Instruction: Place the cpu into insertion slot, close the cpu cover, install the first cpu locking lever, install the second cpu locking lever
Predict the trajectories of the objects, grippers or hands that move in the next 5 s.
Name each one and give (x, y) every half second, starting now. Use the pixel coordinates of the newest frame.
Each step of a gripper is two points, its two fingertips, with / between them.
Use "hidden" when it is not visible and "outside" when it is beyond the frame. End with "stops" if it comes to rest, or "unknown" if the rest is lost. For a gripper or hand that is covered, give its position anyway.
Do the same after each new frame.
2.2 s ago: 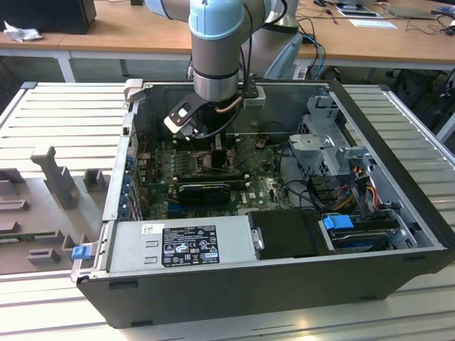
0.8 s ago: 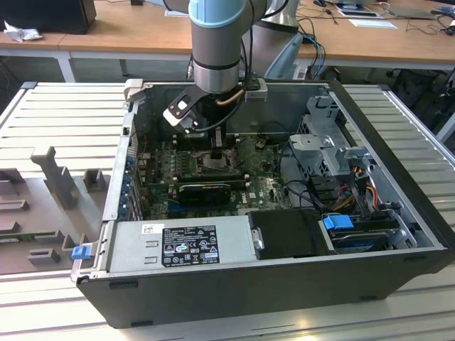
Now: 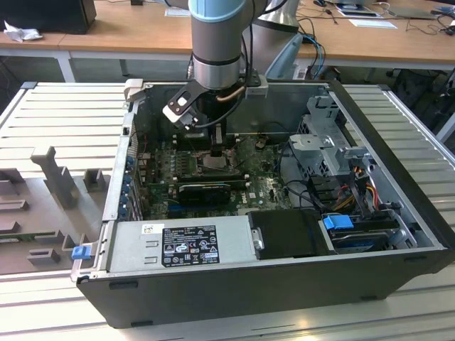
gripper: (217, 163)/(217, 163) (218, 163)/(218, 162) (221, 162)/(221, 162) (221, 158)/(221, 158) (221, 157)/(221, 157) stops

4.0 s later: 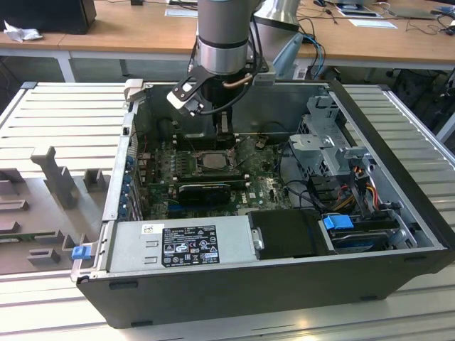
gripper: (222, 154)/(222, 154) (222, 154)/(222, 154) (222, 153)/(222, 153) (222, 153)/(222, 153) (222, 151)/(222, 151) (222, 147)/(222, 147) (225, 145)/(225, 145) (234, 145)/(233, 144) (240, 144)/(239, 144) (248, 146)/(248, 146) (255, 147)/(255, 147)

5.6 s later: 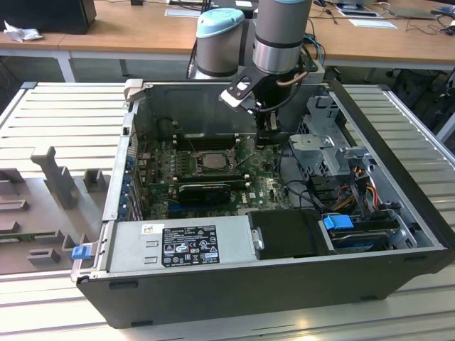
metal CPU socket cover: (242, 151) (241, 150) (239, 149) (237, 148) (236, 148) (235, 148) (234, 148) stops
gripper: (262, 150)/(262, 150) (258, 152)/(258, 151) (257, 152)/(257, 151) (254, 152)/(254, 152) (252, 152)/(252, 152) (250, 152)/(250, 152) (248, 152)/(248, 152) (247, 152)/(247, 152) stops

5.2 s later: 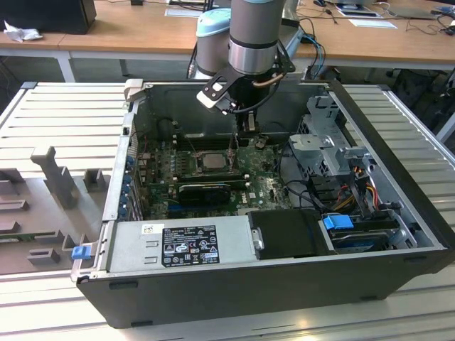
metal CPU socket cover: (231, 148) (231, 148) (228, 148) (223, 150) (216, 158) stops
gripper: (243, 152)/(243, 152) (242, 152)/(242, 152) (241, 152)/(241, 152) (239, 153)/(239, 152) (237, 153)/(237, 153) (236, 155)/(236, 155) (233, 159)/(233, 159) (229, 161)/(229, 161) (220, 161)/(219, 161) (212, 162)/(212, 162) (211, 160)/(211, 160)

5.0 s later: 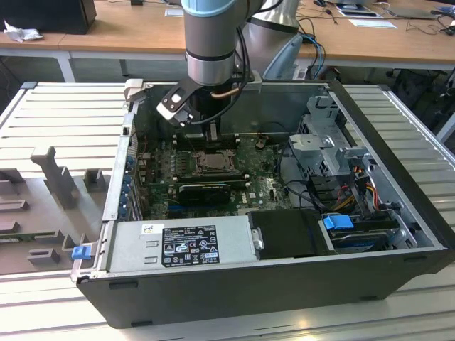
gripper: (211, 160)/(211, 160) (211, 158)/(211, 158) (211, 156)/(211, 156) (211, 154)/(211, 153) (211, 151)/(211, 151) (212, 149)/(212, 148) (212, 145)/(212, 145) stops

